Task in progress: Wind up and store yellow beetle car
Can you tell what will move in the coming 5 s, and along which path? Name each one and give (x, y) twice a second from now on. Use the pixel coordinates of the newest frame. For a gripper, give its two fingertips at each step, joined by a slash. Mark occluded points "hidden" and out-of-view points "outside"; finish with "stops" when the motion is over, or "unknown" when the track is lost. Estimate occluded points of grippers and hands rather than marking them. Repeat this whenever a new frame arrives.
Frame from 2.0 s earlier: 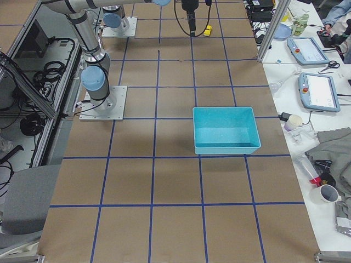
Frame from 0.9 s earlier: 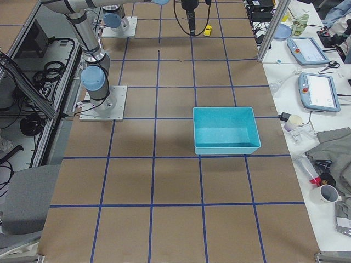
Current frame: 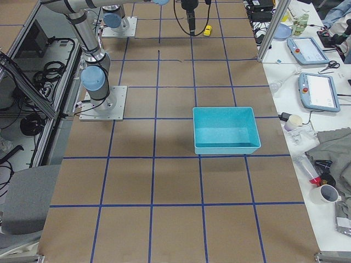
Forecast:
robot's left gripper: outside outside outside outside outside outside outside outside/(205, 2) (202, 6)/(213, 9) (202, 19)/(213, 21) (200, 26)/(211, 29)

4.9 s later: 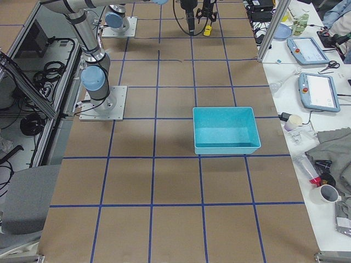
robot's left gripper: (200, 25)/(211, 27) (202, 28)/(213, 30) (202, 30)/(213, 32) (205, 31)/(210, 32) (208, 32)/(214, 32) (207, 38)/(213, 38) (203, 38)/(209, 38) (203, 36)/(208, 37) (203, 34)/(208, 35) (204, 30)/(209, 30) (204, 26)/(209, 27)

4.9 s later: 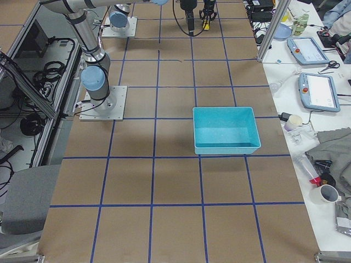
yellow beetle toy car: (206, 25) (205, 22) (204, 19) (203, 17) (204, 19) (204, 29) (204, 40) (204, 55) (205, 78) (205, 85) (206, 88)
robot's left gripper: (204, 27)/(209, 27) (203, 24)/(208, 25) (203, 22)/(208, 22) (202, 19)/(206, 20) (202, 18)/(208, 18) (202, 14)/(213, 14) (203, 11)/(214, 12) (204, 2)/(214, 6) outside outside outside
robot's right gripper: (190, 25)/(191, 36) (190, 26)/(191, 36) (190, 25)/(191, 36) (190, 26)/(191, 36) (190, 26)/(191, 36) (190, 26)/(191, 36) (190, 26)/(191, 36) (190, 26)/(191, 36) (190, 26)/(191, 36) (188, 28)/(192, 38) (194, 44)/(205, 52)

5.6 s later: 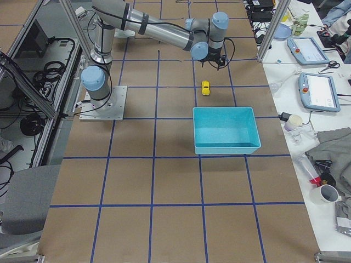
yellow beetle toy car: (206, 88) (206, 88) (207, 87) (208, 86) (210, 94) (213, 111) (216, 127) (216, 132) stops
robot's right gripper: (203, 67)/(217, 70) (203, 79)/(217, 79) (200, 85)/(213, 86) (202, 87)/(210, 87) (208, 80)/(215, 80) (214, 104)/(222, 105) (215, 129)/(223, 131) (210, 130)/(217, 131) (213, 129)/(221, 129) (210, 107)/(228, 109) (204, 69)/(220, 74)

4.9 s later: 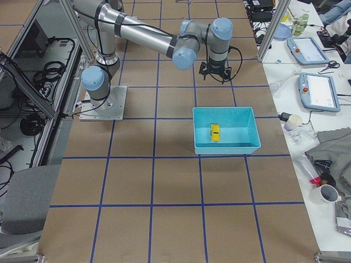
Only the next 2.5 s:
robot's right gripper: (205, 79)/(222, 82) (197, 40)/(209, 48) (194, 27)/(198, 36) (193, 27)/(195, 37) (192, 29)/(193, 39) (192, 30)/(193, 40)

